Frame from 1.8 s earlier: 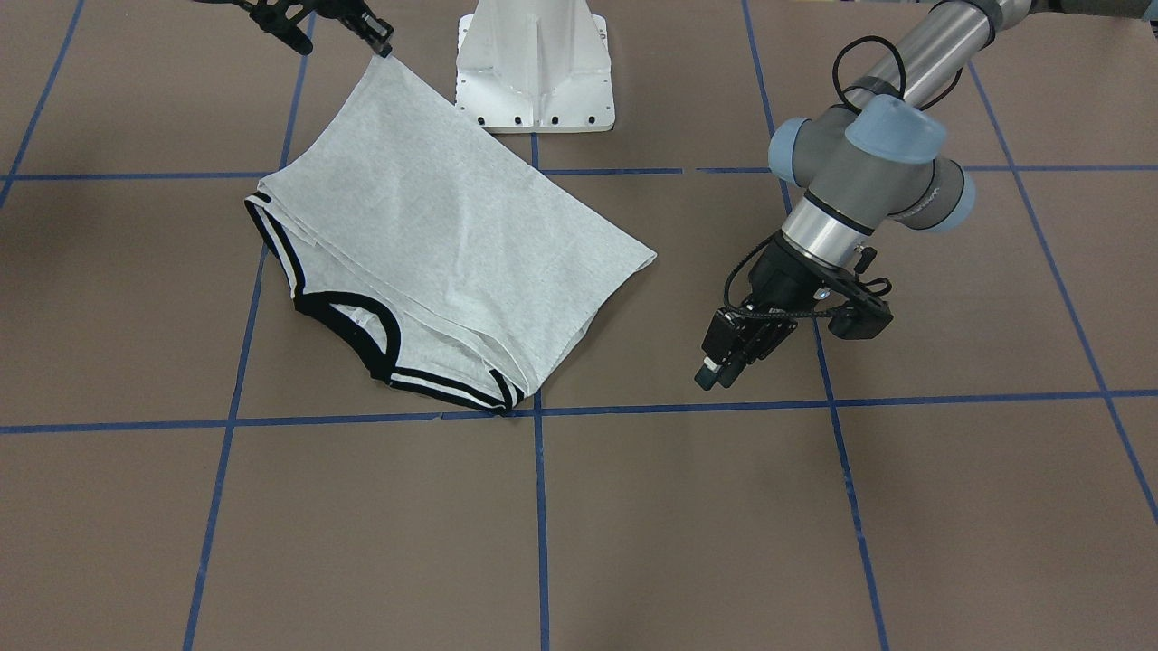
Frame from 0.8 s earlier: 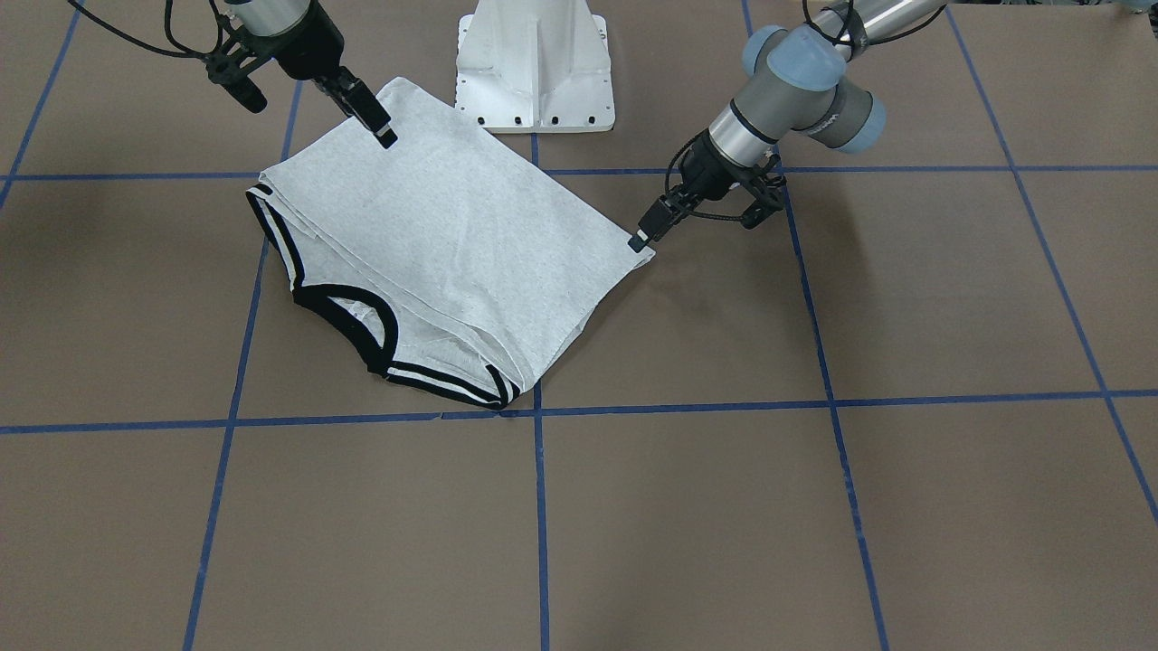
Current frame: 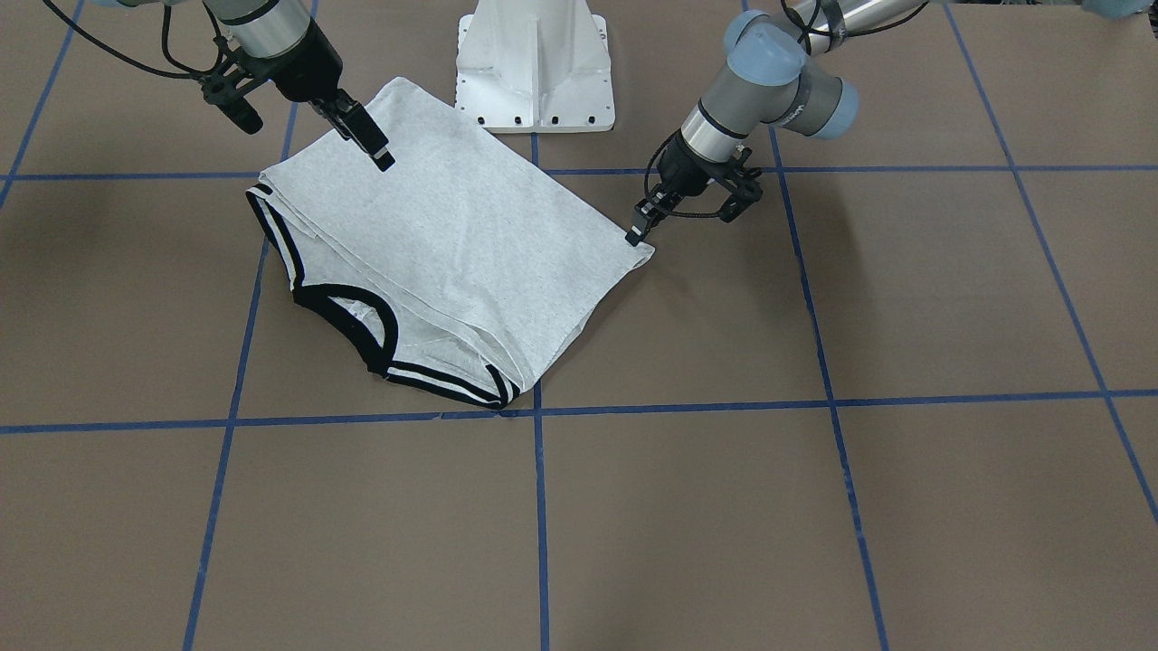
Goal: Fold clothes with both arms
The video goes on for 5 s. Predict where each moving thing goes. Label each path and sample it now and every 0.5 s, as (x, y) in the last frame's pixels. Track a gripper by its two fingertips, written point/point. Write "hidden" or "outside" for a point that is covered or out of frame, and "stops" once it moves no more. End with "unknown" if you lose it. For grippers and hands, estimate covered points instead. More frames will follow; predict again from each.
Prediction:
grey T-shirt with black trim: (445, 250) (472, 285) (500, 321) (515, 343) stops
robot's left gripper: (633, 241)/(625, 246) (636, 244)/(635, 244) (666, 350)/(665, 350) (656, 468)/(651, 472) (662, 454)/(636, 465) (667, 440)/(642, 451) (666, 439)/(640, 450) (667, 439)/(641, 449) (670, 439)/(645, 449) (671, 439)/(646, 449) (670, 429)/(646, 439)
robot's right gripper: (389, 167)/(354, 138) (394, 166)/(359, 139) (398, 167)/(363, 140) (406, 173)/(371, 146) (437, 176)/(400, 155) (450, 176)/(417, 157) (451, 184)/(418, 164) (461, 191)/(435, 174) (438, 188)/(434, 185) stops

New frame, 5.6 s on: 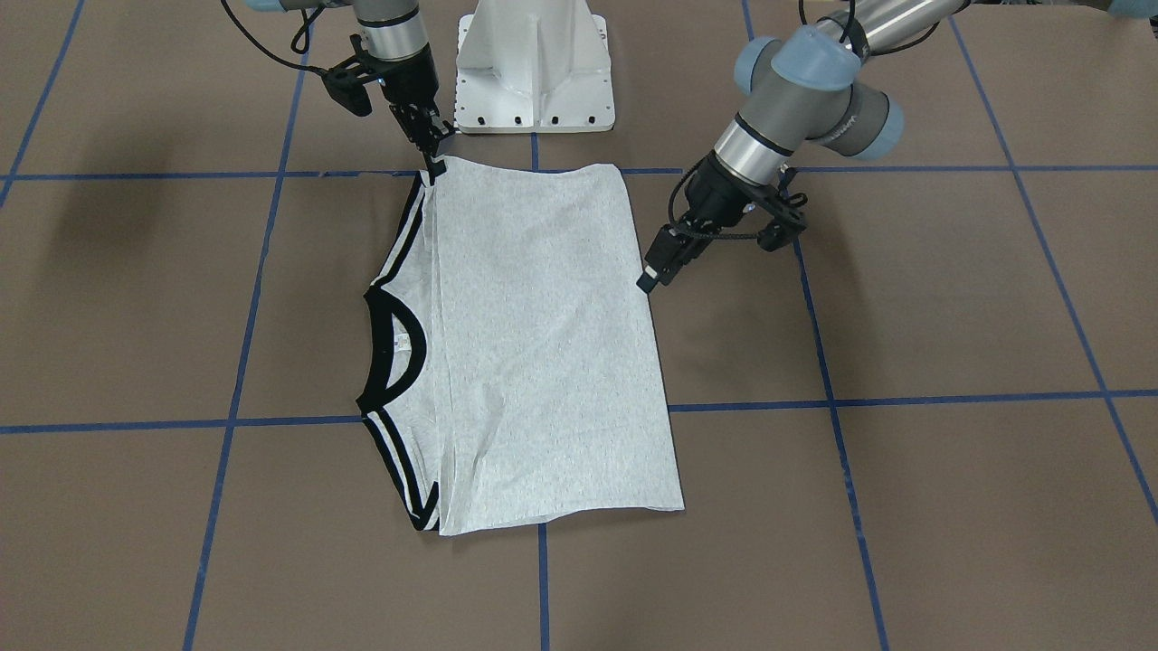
grey T-shirt with black trim: (519, 349) (519, 349) (519, 348) (519, 346) (519, 344) (516, 324) (511, 298) (507, 288) (509, 327) (511, 350) (512, 363)
robot's left gripper: (660, 288)/(642, 295) (629, 191)/(613, 199) (623, 173)/(608, 181) (617, 177)/(612, 179) (613, 174)/(612, 174) (617, 155)/(616, 155) (600, 117)/(600, 117) (597, 110)/(597, 110) (614, 238)/(614, 238) (643, 316)/(642, 316) (644, 348)/(643, 348)
robot's right gripper: (440, 175)/(438, 174) (440, 174)/(438, 173) (440, 173)/(438, 172) (441, 172)/(439, 171) (440, 172)/(438, 171) (432, 162)/(430, 161) (418, 120)/(416, 119) (404, 135)/(403, 134) (410, 247)/(408, 245) (415, 330)/(413, 328) (432, 365)/(430, 363)

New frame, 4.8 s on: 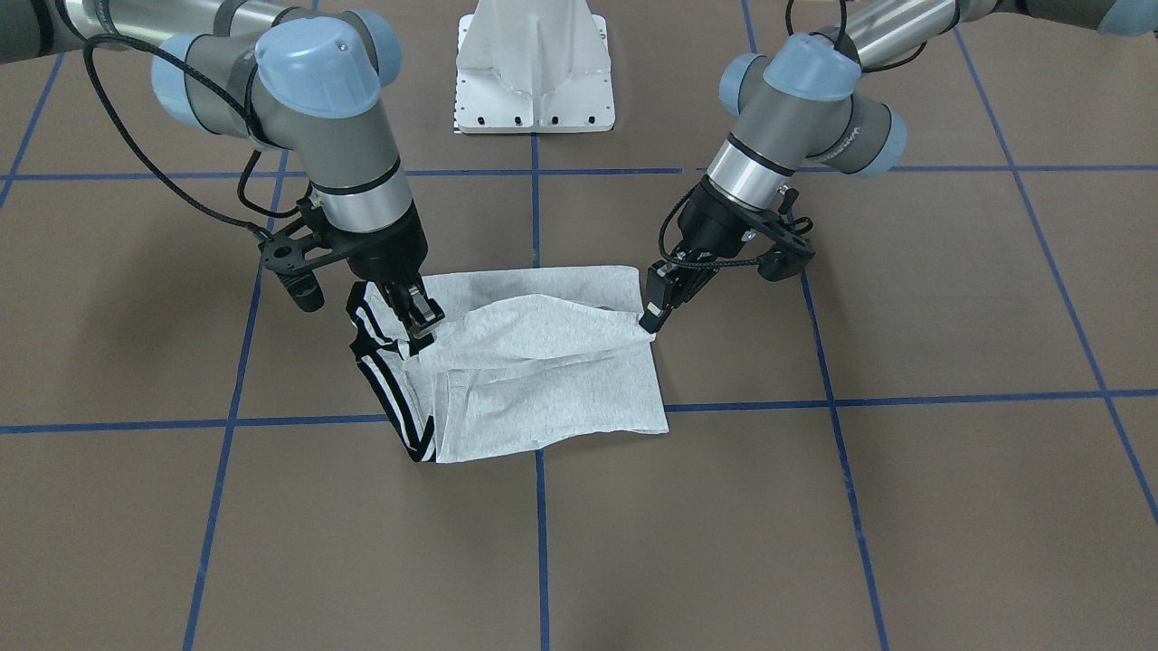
robot's left gripper: (646, 334)/(646, 335) (648, 361)/(647, 361) (664, 391)/(663, 392) (706, 431)/(675, 444) (753, 440)/(707, 450) (905, 434)/(846, 425) (1148, 427)/(1069, 401) outside outside outside outside
robot's right gripper: (427, 350)/(425, 348) (436, 379)/(434, 376) (431, 430)/(427, 425) (390, 547)/(356, 513) (314, 562)/(262, 519) (118, 511)/(51, 493) outside outside outside outside outside

